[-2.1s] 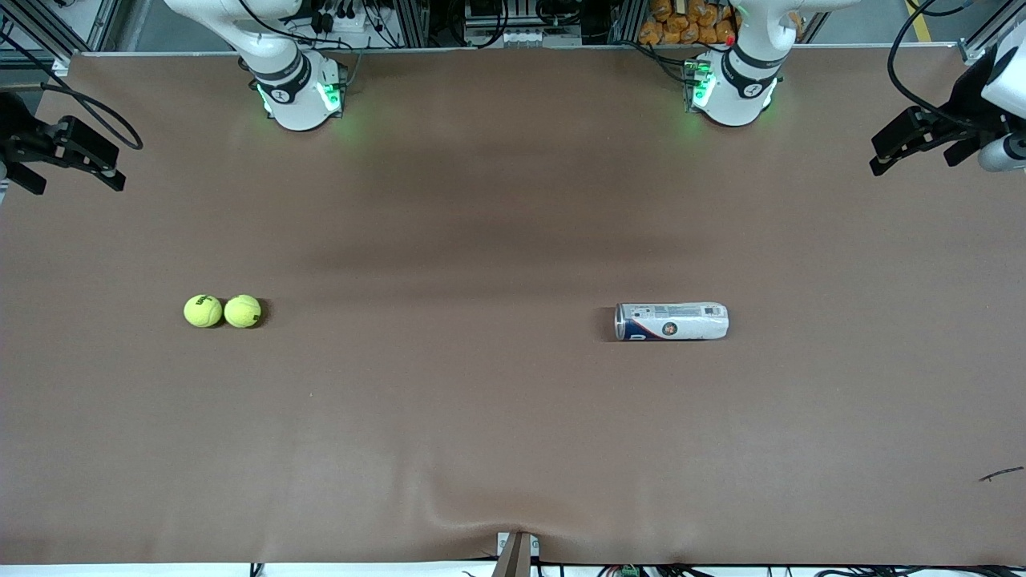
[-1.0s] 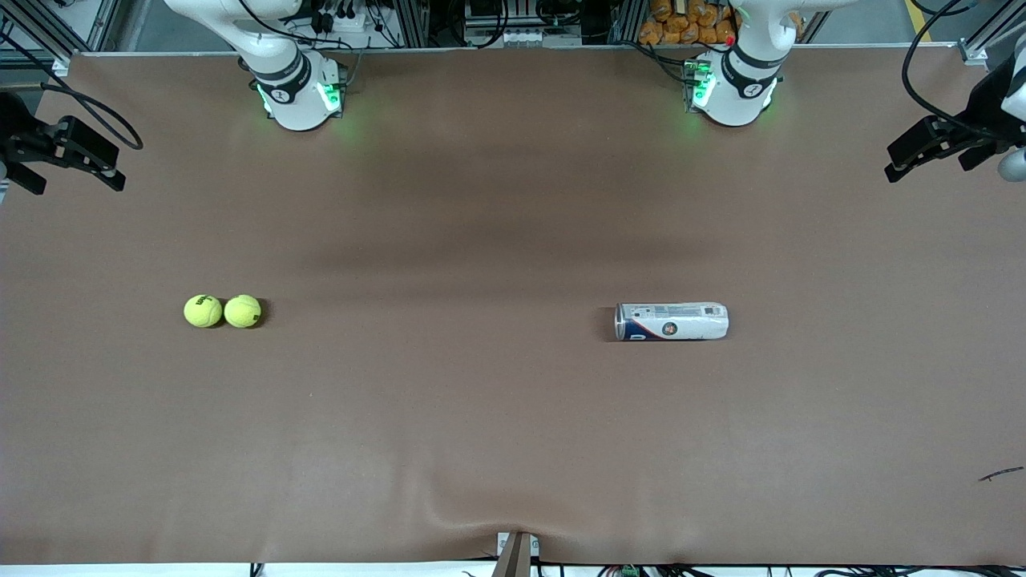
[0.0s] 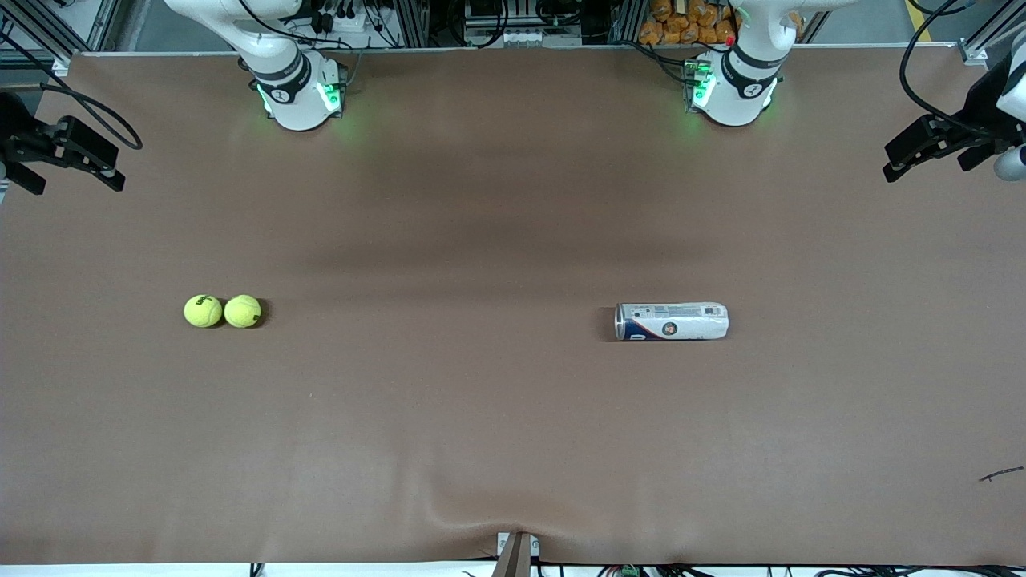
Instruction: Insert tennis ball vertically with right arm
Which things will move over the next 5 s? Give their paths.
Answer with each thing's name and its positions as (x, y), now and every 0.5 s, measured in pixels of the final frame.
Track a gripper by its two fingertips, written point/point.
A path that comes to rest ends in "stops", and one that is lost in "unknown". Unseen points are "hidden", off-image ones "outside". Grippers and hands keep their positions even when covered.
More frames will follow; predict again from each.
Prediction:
robot's left gripper: (890, 177)/(959, 165) (879, 176)/(949, 166) (866, 181)/(936, 172) (785, 206)/(851, 210) (701, 220)/(756, 243) (681, 248)/(717, 284) (667, 261)/(684, 301) (667, 275)/(678, 315) (669, 285)/(680, 325) (670, 295)/(679, 335) (669, 298)/(675, 337)

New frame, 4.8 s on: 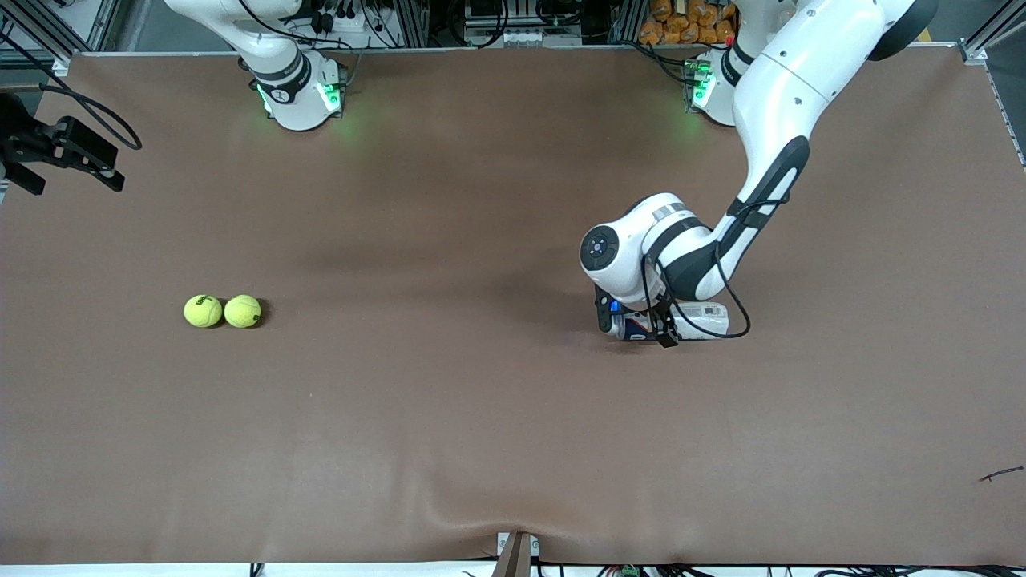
white tennis ball can: (672, 322) (672, 322) (672, 322) (672, 324) (669, 328) (637, 328) (577, 322) (507, 314) (454, 306) (422, 301) (424, 300)
robot's left gripper: (670, 297)/(677, 337) (671, 301)/(675, 340) (673, 304)/(675, 343) (673, 307)/(674, 346) (673, 312)/(674, 345) (639, 315)/(640, 347) (588, 307)/(589, 341) (488, 296)/(491, 330) (412, 284)/(418, 316) stops
robot's right gripper: (46, 188)/(119, 185) (46, 188)/(119, 185) (46, 188)/(119, 185) (46, 188)/(119, 185) (48, 189)/(121, 186) (49, 190)/(122, 186) (53, 199)/(124, 196) (106, 269)/(166, 267) (156, 313)/(209, 305) (183, 324)/(227, 307) (211, 315)/(252, 297)

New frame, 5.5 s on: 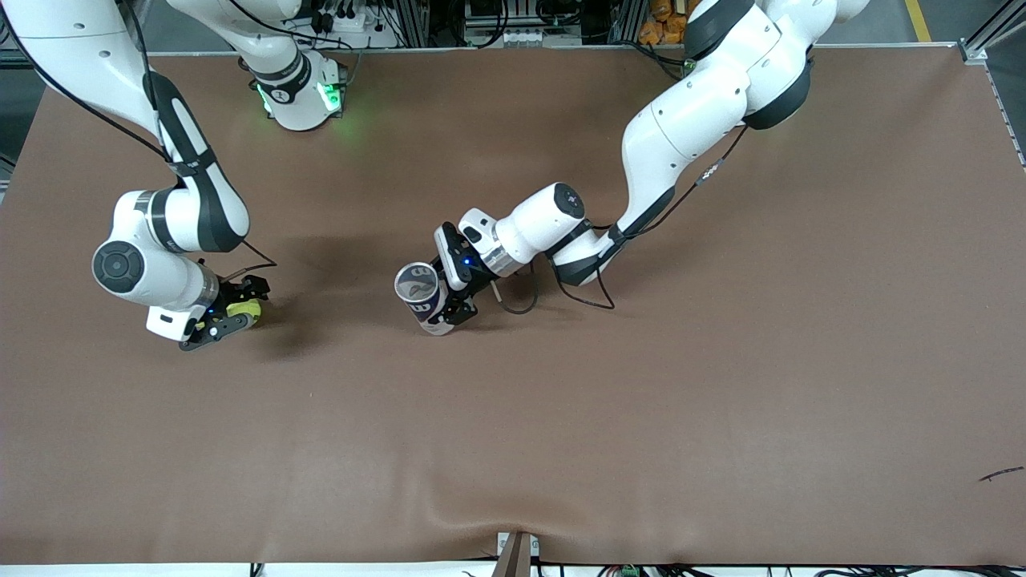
yellow tennis ball: (242, 311) (242, 311) (242, 311) (242, 311) (281, 297) (363, 272) (406, 278) (415, 282) (434, 319) stops
robot's right gripper: (220, 313)/(260, 296) (220, 314)/(260, 297) (225, 316)/(262, 300) (227, 314)/(255, 303) (255, 299)/(287, 296) (357, 266)/(389, 274) (393, 272)/(424, 284) (396, 274)/(430, 287) (382, 276)/(426, 294) (254, 317)/(296, 335) (170, 318)/(215, 329)

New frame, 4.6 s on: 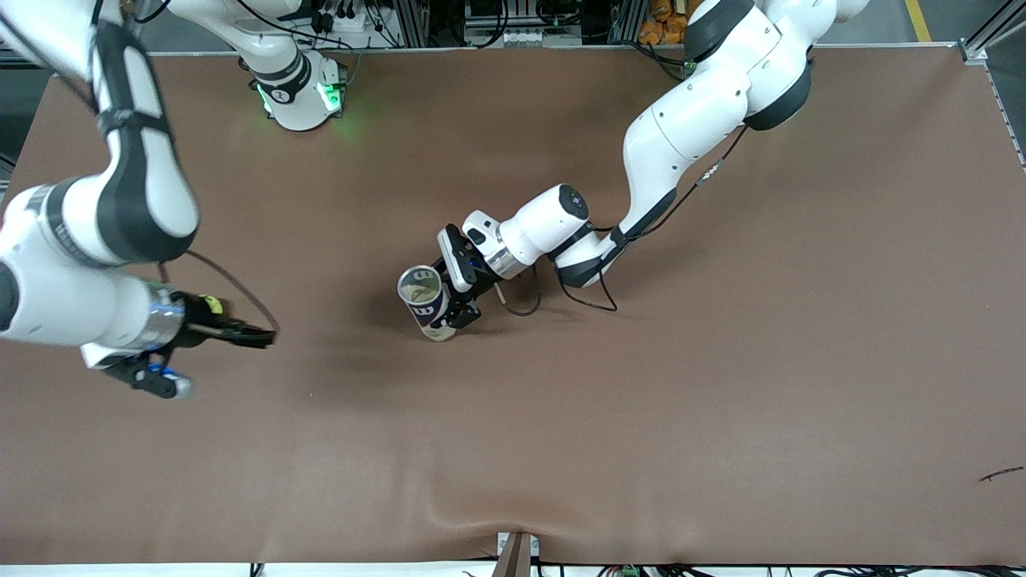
yellow tennis ball: (202, 311) (202, 311) (202, 311) (206, 313) (216, 318) (226, 324) (276, 315) (369, 287) (409, 275) (426, 287) (426, 301)
robot's right gripper: (227, 321)/(271, 337) (166, 315)/(211, 326) (167, 308)/(209, 316) (178, 307)/(219, 313) (192, 307)/(221, 311) (182, 324)/(212, 329) (252, 316)/(282, 326) (365, 273)/(395, 289) (394, 267)/(425, 283) (400, 270)/(442, 294) (366, 293)/(407, 321)

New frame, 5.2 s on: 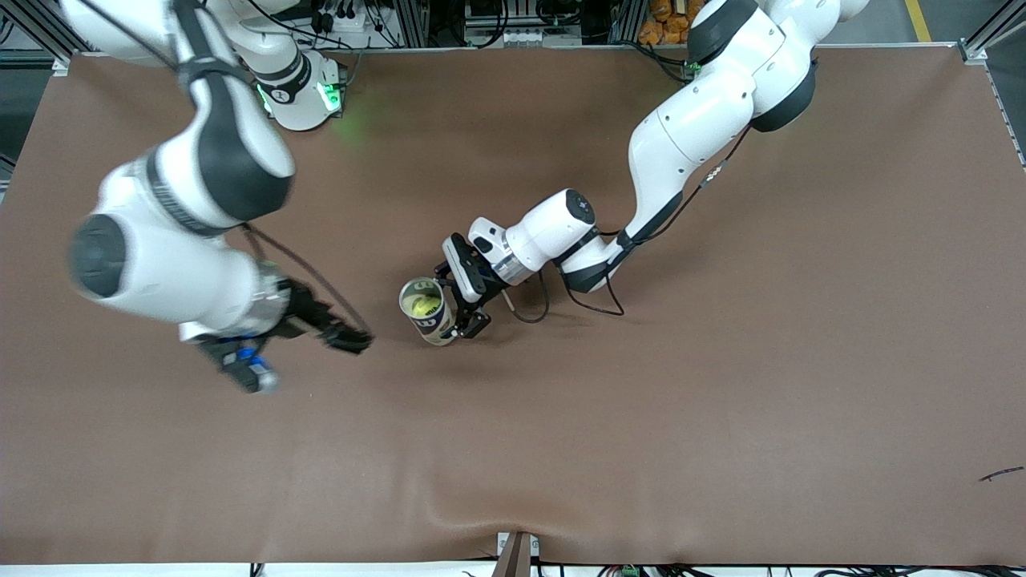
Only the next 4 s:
robot's left gripper: (424, 298)/(440, 337) (446, 305)/(463, 342) (484, 329)/(506, 365) (558, 386)/(590, 417) (673, 408)/(719, 434) (764, 392)/(823, 409) (800, 327)/(864, 336) (862, 273)/(933, 274) (851, 207)/(918, 206)
robot's right gripper: (330, 311)/(369, 340) (208, 335)/(252, 360) (84, 245)/(149, 257) (87, 180)/(151, 191) (57, 180)/(124, 192) (39, 176)/(106, 186) (6, 180)/(78, 181) stops

